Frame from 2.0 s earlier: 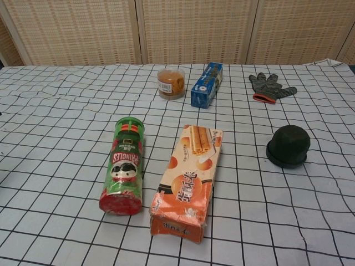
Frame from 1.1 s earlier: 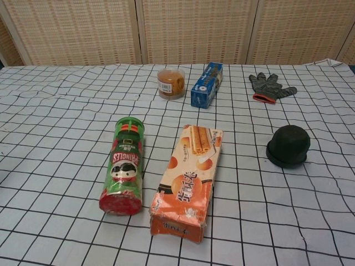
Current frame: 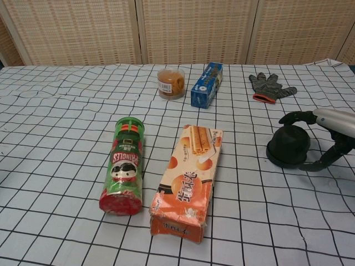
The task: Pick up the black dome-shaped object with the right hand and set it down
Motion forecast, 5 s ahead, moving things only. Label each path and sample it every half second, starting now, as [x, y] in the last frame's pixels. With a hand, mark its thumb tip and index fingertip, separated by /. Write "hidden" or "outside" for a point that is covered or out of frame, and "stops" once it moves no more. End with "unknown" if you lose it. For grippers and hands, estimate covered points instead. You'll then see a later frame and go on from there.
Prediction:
black dome-shaped dice cup: [289, 145] [289, 145] [287, 144] [291, 144] [297, 136] [308, 123] [322, 96] hidden [338, 75] [346, 92] [348, 78]
black round dice tray: [286, 153] [286, 153] [285, 152] [288, 152] [295, 144] [304, 130] [322, 106] [349, 106] [330, 84] [340, 100] [342, 88]
right robot hand: [299, 168]/[279, 122] [292, 167]/[275, 126] [288, 167]/[274, 129] [292, 167]/[282, 128] [300, 159]/[292, 118] [309, 148]/[303, 104] [320, 125]/[316, 73] outside [341, 110]/[346, 49] [351, 121]/[348, 69] [351, 110]/[353, 57]

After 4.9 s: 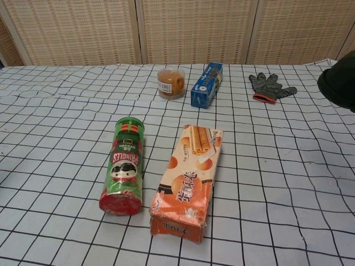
black dome-shaped dice cup: [347, 78] [351, 79] [354, 95] [347, 81] [342, 122] [338, 138] [338, 150] [337, 154] [336, 153] [336, 153] [337, 146]
black round dice tray: [341, 89] [346, 88] [354, 98] [342, 90] [337, 131] [334, 146] [334, 157] [334, 161] stops
right robot hand: [351, 110]/[353, 57] outside outside [353, 112]/[354, 59] [346, 151]/[348, 100] [343, 164]/[335, 119] [344, 174]/[330, 130] [349, 176]/[328, 126] [352, 174]/[328, 120] [352, 165]/[331, 125] [352, 154]/[335, 122]

